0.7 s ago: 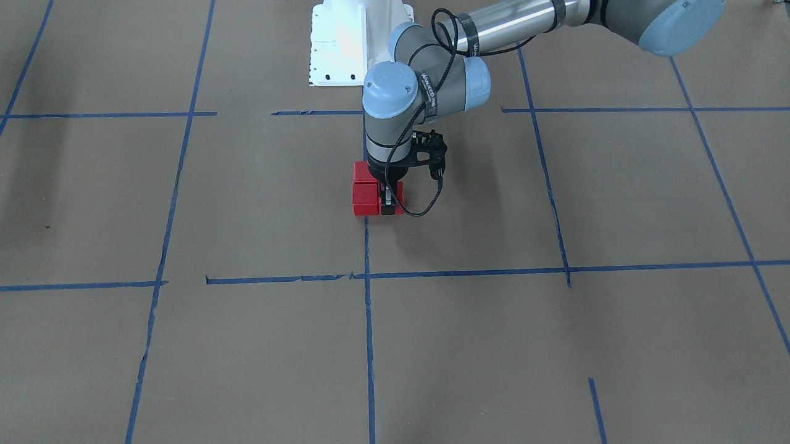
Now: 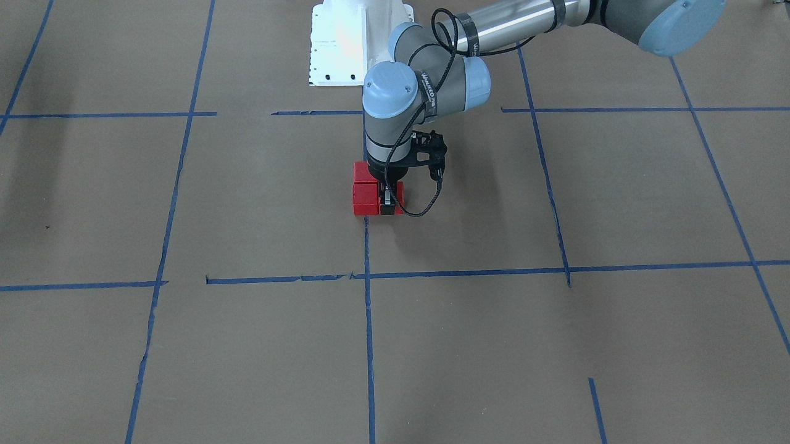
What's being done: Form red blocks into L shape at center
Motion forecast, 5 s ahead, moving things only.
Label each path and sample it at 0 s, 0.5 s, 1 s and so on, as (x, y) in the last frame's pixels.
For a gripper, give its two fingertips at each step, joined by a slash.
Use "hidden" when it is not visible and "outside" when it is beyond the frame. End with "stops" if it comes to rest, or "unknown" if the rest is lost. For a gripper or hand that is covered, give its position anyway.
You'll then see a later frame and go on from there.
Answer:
robot's left gripper: (387, 193)/(387, 214) (387, 193)/(387, 214) (387, 186)/(385, 218) (386, 177)/(383, 212) (411, 142)/(398, 178) (488, 124)/(458, 149) (608, 131)/(564, 138) (758, 120)/(707, 114) outside outside outside

